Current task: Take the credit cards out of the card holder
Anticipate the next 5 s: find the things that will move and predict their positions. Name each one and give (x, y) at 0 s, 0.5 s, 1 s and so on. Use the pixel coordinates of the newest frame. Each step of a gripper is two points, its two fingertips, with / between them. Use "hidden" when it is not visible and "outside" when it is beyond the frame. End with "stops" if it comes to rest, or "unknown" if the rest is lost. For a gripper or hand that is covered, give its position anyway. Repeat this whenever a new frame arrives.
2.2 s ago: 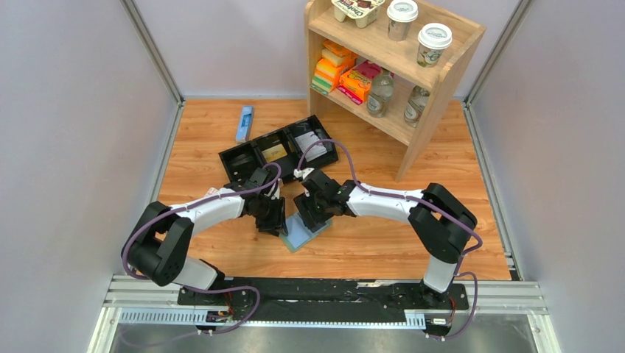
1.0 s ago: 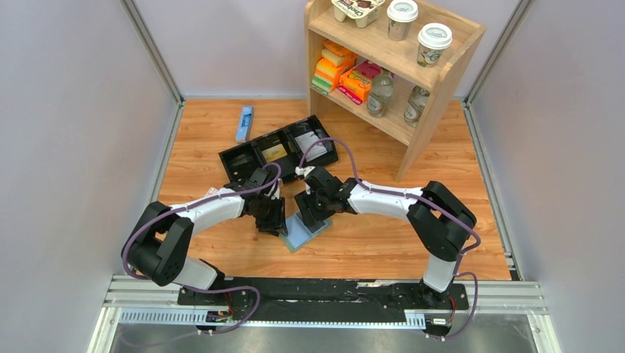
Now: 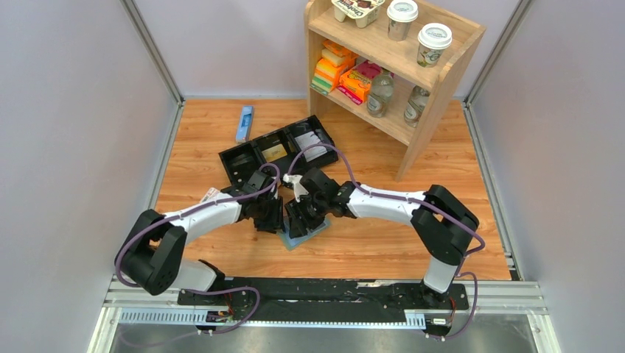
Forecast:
robot's left gripper: (276, 231)/(284, 230) (270, 220)/(278, 219) (282, 223)/(286, 223) (284, 228)/(284, 228) stops
robot's right gripper: (291, 235)/(300, 228) (298, 222)/(306, 218) (297, 220)/(304, 218) (296, 222)/(302, 221) (294, 223)/(299, 222) (294, 222)/(297, 222) (291, 223)/(295, 223) (297, 222)/(299, 222) (300, 220)/(300, 220) stops

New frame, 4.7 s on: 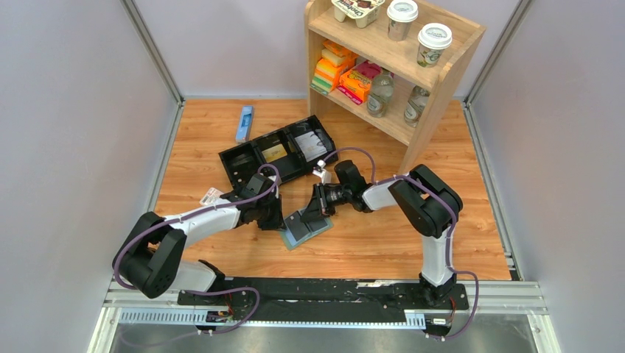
black credit card: (298, 225) (298, 225) (299, 224) (299, 224) (299, 225) (301, 225) (302, 225) (303, 224) (308, 216) (318, 205) (319, 200)
robot's left gripper: (285, 228)/(285, 228) (285, 228)/(285, 228) (285, 228)/(285, 228) (286, 225)/(287, 225) (292, 227)/(293, 227) (292, 230)/(292, 230) (292, 230)/(292, 230) (293, 230)/(293, 230) (292, 230)/(292, 230) (280, 216)/(295, 218) (286, 192)/(301, 206)
robot's right gripper: (301, 218)/(301, 218) (305, 216)/(305, 216) (303, 217)/(303, 217) (302, 217)/(302, 217) (301, 218)/(301, 218) (303, 219)/(303, 219) (306, 215)/(306, 215) (304, 217)/(306, 218) (311, 211)/(311, 211) (322, 199)/(322, 199) (323, 193)/(323, 192)

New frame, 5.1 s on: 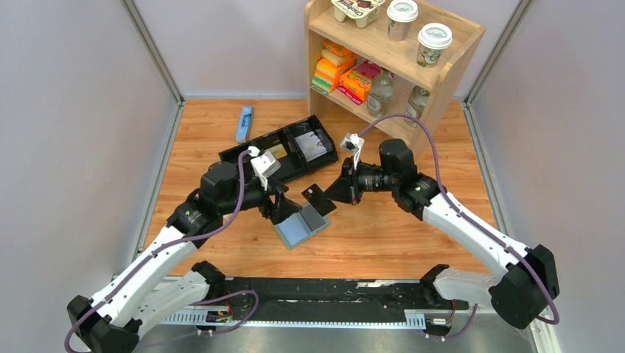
black credit card: (318, 199) (315, 209) (315, 204) (263, 180) (246, 171) stops
robot's left gripper: (289, 189)/(302, 207) (304, 200)/(308, 215) (306, 210)/(306, 210) (264, 181)/(264, 181) (247, 175)/(247, 175) (252, 175)/(252, 175) (242, 179)/(258, 171) (248, 179)/(264, 175) (285, 218)/(298, 219) (282, 228)/(293, 229) (282, 228)/(293, 229)
robot's right gripper: (322, 195)/(322, 195) (319, 206)/(319, 206) (319, 207)/(320, 202) (320, 191)/(338, 177) (323, 179)/(345, 173) (320, 188)/(340, 181) (321, 190)/(341, 183) (310, 199)/(327, 193) (305, 208)/(319, 203) (306, 215)/(320, 211) (303, 214)/(315, 209)

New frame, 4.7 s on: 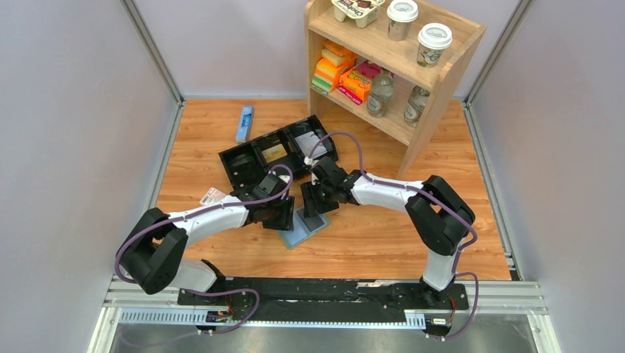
robot's left gripper: (282, 228)/(293, 229) (282, 228)/(293, 229) (279, 229)/(289, 230) (277, 231)/(287, 231) (278, 227)/(288, 228) (275, 215)/(285, 215) (288, 227)/(290, 227) (289, 229)/(289, 229) (288, 229)/(288, 229) (283, 231)/(284, 231) (284, 233)/(284, 233)
robot's right gripper: (306, 215)/(318, 211) (301, 214)/(312, 210) (292, 223)/(302, 218) (299, 221)/(308, 217) (303, 216)/(314, 212) (299, 216)/(309, 212) (296, 218)/(305, 216) (297, 221)/(304, 220) stops

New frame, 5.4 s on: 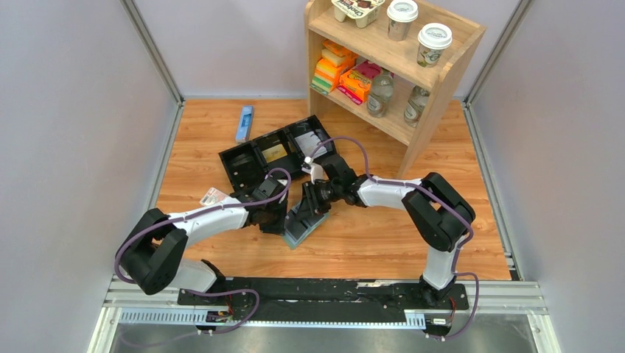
robot's left gripper: (284, 233)/(284, 233) (284, 233)/(284, 233) (284, 233)/(284, 233) (284, 233)/(284, 233) (284, 233)/(284, 233) (284, 231)/(284, 231) (288, 228)/(288, 228) (295, 224)/(295, 224) (285, 225)/(288, 225) (285, 230)/(287, 230) (287, 230)/(288, 230)

